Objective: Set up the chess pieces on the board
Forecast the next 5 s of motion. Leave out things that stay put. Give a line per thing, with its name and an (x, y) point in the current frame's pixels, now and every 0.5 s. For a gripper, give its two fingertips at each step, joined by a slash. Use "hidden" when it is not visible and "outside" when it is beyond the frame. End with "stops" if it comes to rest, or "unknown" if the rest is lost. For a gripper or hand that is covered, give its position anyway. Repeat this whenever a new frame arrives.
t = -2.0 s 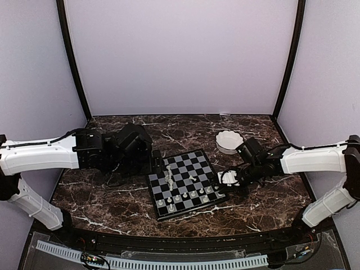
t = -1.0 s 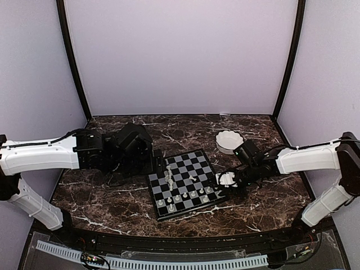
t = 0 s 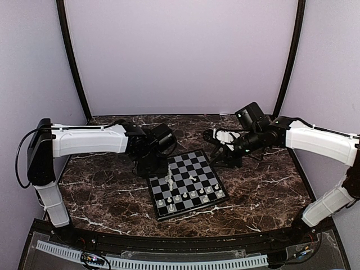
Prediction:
white chess knight: (167, 178) (167, 178) (167, 178) (167, 178) (165, 169) (190, 175) (207, 184) (214, 191) (211, 195) stops
robot's left gripper: (154, 177)/(165, 175) (166, 177)/(173, 177) (165, 176)/(170, 176) (166, 178)/(169, 178) (163, 168)/(165, 168) (207, 167)/(208, 168) (214, 182)/(215, 182) (213, 191)/(214, 191) (210, 195)/(212, 195) stops
robot's right gripper: (211, 165)/(212, 157) (213, 165)/(214, 157) (214, 164)/(215, 157) (213, 165)/(215, 158) (214, 166)/(215, 159) (226, 159)/(228, 153) (241, 158)/(245, 155) stops

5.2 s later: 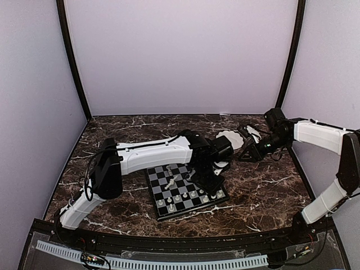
white chess bishop: (174, 179) (174, 179) (174, 179) (174, 179) hidden hidden hidden hidden (186, 166) (190, 164) (192, 161)
white chess queen: (169, 184) (169, 184) (169, 184) (169, 184) (169, 184) (170, 184) (173, 181) (176, 179) (178, 177) stops
robot's left gripper: (211, 194)/(214, 196) (212, 190)/(217, 193) (179, 164)/(190, 169) (159, 181)/(170, 186) (165, 182)/(172, 185) (169, 183)/(173, 185) (171, 184)/(175, 186) (171, 184)/(175, 185) (180, 173)/(184, 174) (185, 174)/(188, 175) (187, 171)/(190, 172)
robot's right gripper: (239, 159)/(243, 156) (239, 160)/(242, 157) (237, 150)/(240, 147) (232, 151)/(235, 147) (232, 151)/(235, 148) (231, 153)/(233, 149) (222, 154)/(224, 150) (209, 156)/(211, 154) (194, 165)/(196, 166) (191, 162)/(193, 164) (191, 162)/(192, 163)

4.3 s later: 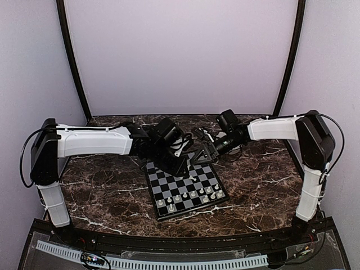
white chess bishop: (189, 165) (191, 162) (194, 160) (197, 160) (190, 183) (187, 195) (183, 202) (182, 205) (181, 205) hidden (181, 205)
white chess queen: (179, 178) (180, 178) (181, 179) hidden hidden hidden (237, 185) (239, 188) (242, 191) (246, 194) (249, 195)
robot's left gripper: (184, 173)/(187, 174) (187, 172)/(190, 173) (187, 171)/(191, 173) (175, 186)/(178, 187) (169, 185)/(170, 185) (157, 175)/(165, 174) (134, 167)/(145, 164) (134, 171)/(145, 168) (135, 172)/(146, 169) (137, 173)/(148, 170) (142, 168)/(153, 165)
robot's right gripper: (191, 163)/(194, 164) (191, 162)/(193, 163) (192, 161)/(193, 161) (198, 156)/(199, 155) (188, 189)/(187, 187) (184, 200)/(184, 198) (181, 205)/(180, 203) (180, 205)/(179, 203) (179, 206)/(179, 203) (179, 208)/(178, 201) (203, 177)/(203, 170)

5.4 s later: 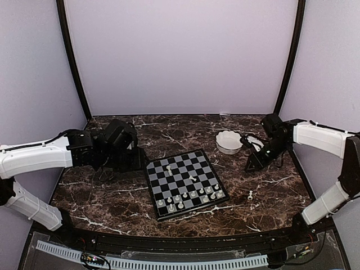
white chess queen: (250, 195) (252, 196) (253, 196) (254, 196) (254, 196) hidden (244, 179) (216, 155) (208, 156) (205, 157) (202, 169)
robot's left gripper: (137, 164)/(149, 161) (133, 167)/(146, 164) (133, 171)/(145, 168) (132, 174)/(144, 171) (133, 174)/(145, 171) (134, 173)/(145, 170) (154, 164)/(167, 163) (192, 157)/(202, 155) (202, 156)/(209, 153) (204, 154)/(207, 153) (200, 160)/(203, 160)
robot's right gripper: (246, 170)/(250, 168) (252, 192)/(260, 193) (251, 198)/(257, 199) (252, 198)/(257, 199) (252, 200)/(257, 200) (251, 201)/(255, 201) (242, 181)/(245, 180) (217, 163)/(219, 160) (207, 160)/(209, 157) (206, 163)/(207, 159) (224, 170)/(228, 158)

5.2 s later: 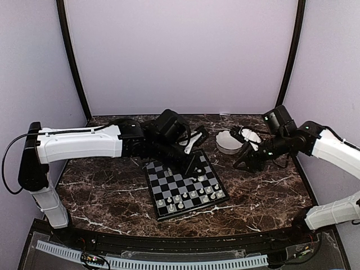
white chess queen: (200, 175) (194, 192) hidden hidden hidden hidden (190, 203) (190, 203) hidden (190, 202) (190, 202)
robot's left gripper: (201, 172)/(204, 173) (197, 187)/(199, 189) (189, 195)/(192, 197) (190, 199)/(192, 201) (190, 199)/(192, 202) (191, 199)/(194, 201) (191, 196)/(196, 202) (191, 197)/(195, 201) (190, 199)/(193, 201) (191, 190)/(198, 196) (165, 149)/(176, 150)
robot's right gripper: (234, 166)/(240, 156) (239, 166)/(246, 159) (238, 168)/(244, 161) (237, 168)/(244, 162) (237, 169)/(243, 163) (237, 169)/(243, 163) (236, 169)/(243, 163) (236, 169)/(243, 163) (236, 168)/(242, 162) (236, 165)/(242, 158) (230, 144)/(235, 136)

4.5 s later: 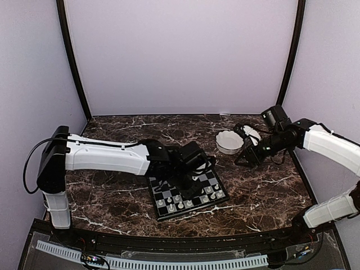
white chess king: hidden hidden (169, 170) (169, 170) (169, 170) (169, 170) (168, 173) (167, 174) (167, 175) stops
robot's left gripper: (192, 186)/(200, 194) (164, 151)/(174, 151) (161, 165)/(172, 165) (161, 156)/(171, 155) (170, 156)/(174, 155) (168, 164)/(171, 164) (161, 171)/(164, 170) (160, 172)/(162, 171) (157, 175)/(160, 174) (152, 166)/(156, 165) (143, 174)/(152, 170)
robot's right gripper: (235, 162)/(242, 156) (229, 145)/(234, 137) (222, 153)/(224, 146) (194, 163)/(197, 157) (181, 172)/(185, 165) (173, 174)/(178, 168) (169, 177)/(174, 170) (168, 174)/(173, 167) (166, 177)/(172, 168) (168, 179)/(170, 174) (170, 179)/(171, 177)

